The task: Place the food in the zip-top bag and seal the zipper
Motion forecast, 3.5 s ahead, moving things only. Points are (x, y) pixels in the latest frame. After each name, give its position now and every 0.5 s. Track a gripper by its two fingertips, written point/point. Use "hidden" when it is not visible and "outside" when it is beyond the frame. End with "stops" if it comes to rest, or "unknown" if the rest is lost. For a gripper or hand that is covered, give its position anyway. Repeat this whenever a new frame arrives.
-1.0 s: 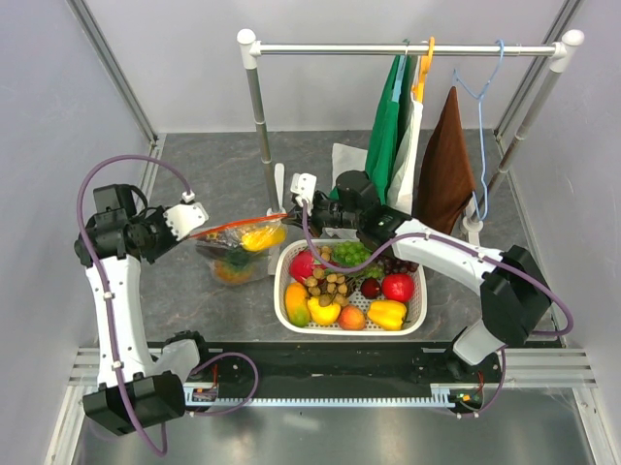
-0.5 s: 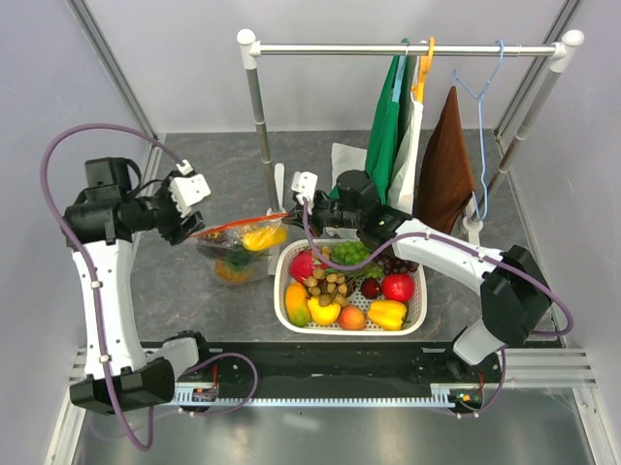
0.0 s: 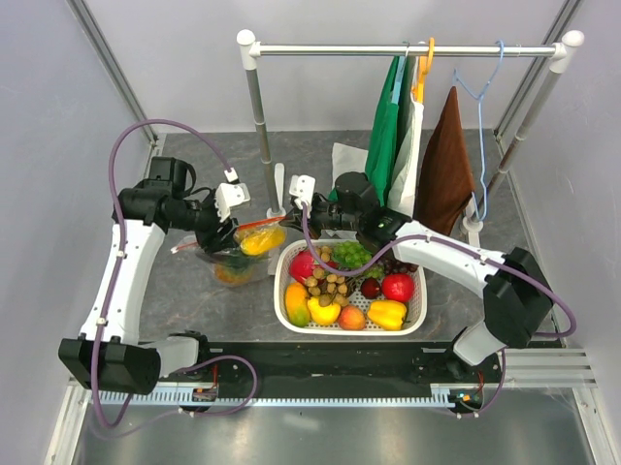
clear zip-top bag of food with red zipper: (236, 251) (229, 243) (202, 206) (210, 208) (211, 246) stops
green cloth: (381, 149) (381, 150) (380, 157) (380, 164) (380, 166) stops
robot's left gripper: (233, 226)/(238, 243) (231, 233)/(231, 233) (197, 187)/(197, 187) (201, 221)/(201, 221) (208, 263)/(212, 283) (199, 199)/(222, 223) (204, 204)/(229, 220) (195, 226)/(224, 240)
robot's right gripper: (281, 222)/(281, 222) (278, 229)/(280, 219) (277, 239)/(285, 206) (280, 239)/(289, 205) (284, 245)/(293, 211) (299, 263)/(303, 224) (389, 227)/(419, 188) (452, 230)/(495, 217)

